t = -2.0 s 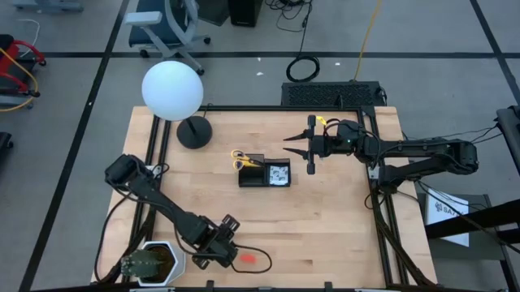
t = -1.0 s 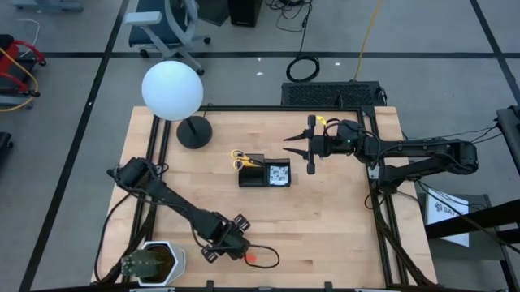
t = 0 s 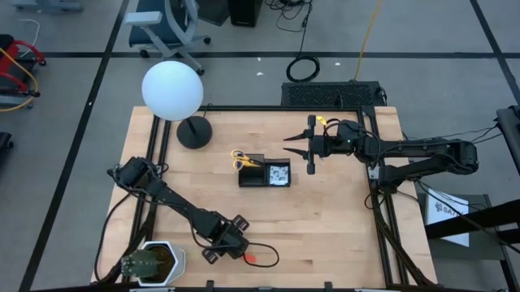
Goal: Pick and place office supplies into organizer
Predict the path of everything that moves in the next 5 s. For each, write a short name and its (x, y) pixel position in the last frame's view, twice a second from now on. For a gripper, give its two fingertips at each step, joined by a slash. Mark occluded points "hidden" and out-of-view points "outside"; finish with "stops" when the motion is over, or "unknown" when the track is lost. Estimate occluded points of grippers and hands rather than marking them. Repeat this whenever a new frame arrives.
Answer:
robot's left gripper: (236, 241)/(229, 248) (236, 241)/(229, 248) (236, 239)/(229, 247) (233, 241)/(230, 244) (232, 242)/(230, 244) (236, 226)/(234, 229) (244, 202)/(242, 205) (249, 184)/(248, 186) (251, 175)/(250, 178) (252, 173)/(250, 178) (257, 173)/(254, 183)

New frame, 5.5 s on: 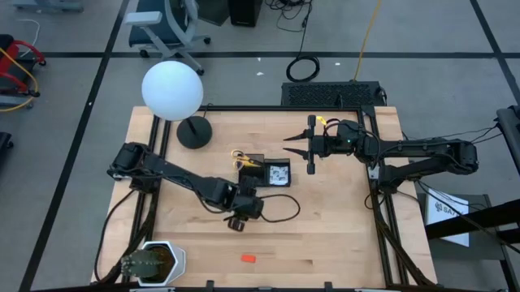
robot's left gripper: (256, 198)/(252, 210) (253, 223)/(249, 235) (248, 232)/(244, 244) (246, 241)/(244, 254) (250, 248)/(248, 260) (249, 253)/(246, 266) (249, 251)/(246, 263) (248, 255)/(246, 263) (248, 256)/(248, 259) (252, 248)/(251, 250) (249, 255)/(248, 257)

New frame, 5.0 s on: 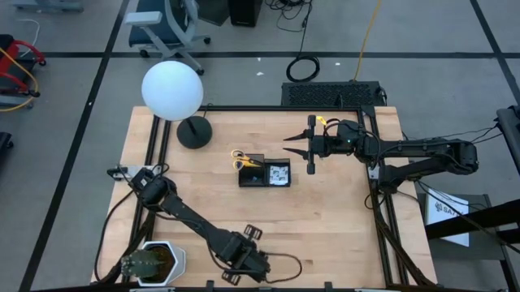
robot's left gripper: (249, 255)/(248, 257) (250, 254)/(248, 256) (256, 254)/(254, 257) (258, 255)/(256, 258) (257, 252)/(253, 257) (259, 251)/(248, 265) (257, 255)/(247, 265) (257, 251)/(248, 260) stops

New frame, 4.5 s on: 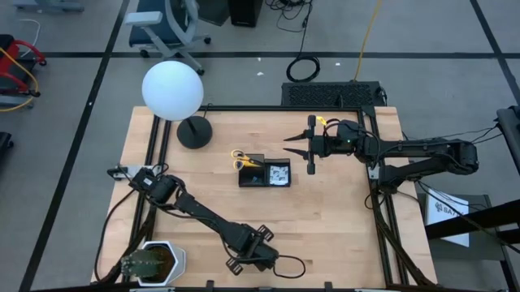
robot's left gripper: (254, 253)/(252, 255) (254, 249)/(252, 252) (253, 231)/(251, 234) (251, 209)/(249, 212) (251, 190)/(249, 193) (252, 180)/(250, 182) (252, 172)/(251, 175) (252, 171)/(251, 174) (254, 170)/(251, 177) (260, 171)/(257, 180) (268, 179)/(268, 189)

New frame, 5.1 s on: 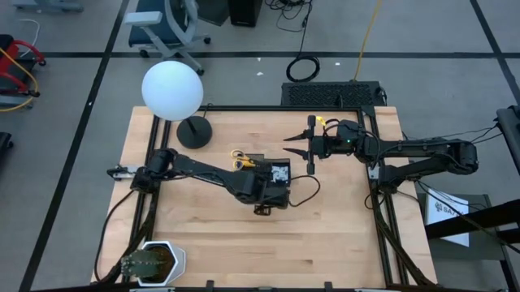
robot's left gripper: (271, 179)/(270, 189) (272, 164)/(273, 177) (261, 153)/(262, 166) (260, 155)/(261, 167) (261, 144)/(262, 156) (259, 135)/(261, 147) (255, 140)/(256, 152) (229, 136)/(231, 148) (223, 136)/(225, 147) (215, 139)/(216, 151) (206, 137)/(208, 149)
robot's right gripper: (283, 148)/(283, 141) (283, 147)/(283, 140) (283, 147)/(284, 140) (284, 149)/(283, 144) (287, 164)/(285, 159) (290, 148)/(288, 142) (289, 147)/(288, 142) (297, 142)/(295, 137) (298, 150)/(297, 145) (319, 155)/(317, 148) (341, 150)/(339, 144)

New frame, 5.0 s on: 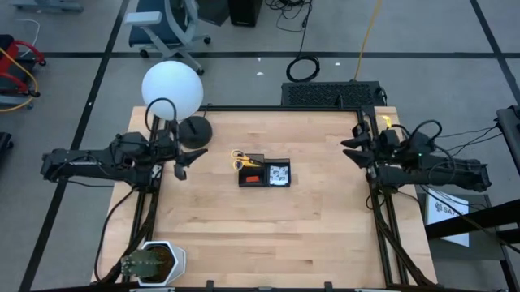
robot's left gripper: (206, 137)/(208, 149) (201, 142)/(202, 153) (197, 147)/(197, 159) (195, 147)/(195, 159) (194, 148)/(194, 160) (199, 152)/(201, 163) (203, 153)/(205, 163) (204, 154)/(207, 164) (205, 156)/(208, 166) (206, 156)/(209, 167) (204, 152)/(208, 162)
robot's right gripper: (341, 150)/(339, 144) (351, 153)/(348, 147) (353, 157)/(350, 150) (352, 155)/(350, 149) (351, 155)/(349, 149) (330, 164)/(329, 158) (321, 167)/(321, 162) (319, 173)/(320, 167) stops

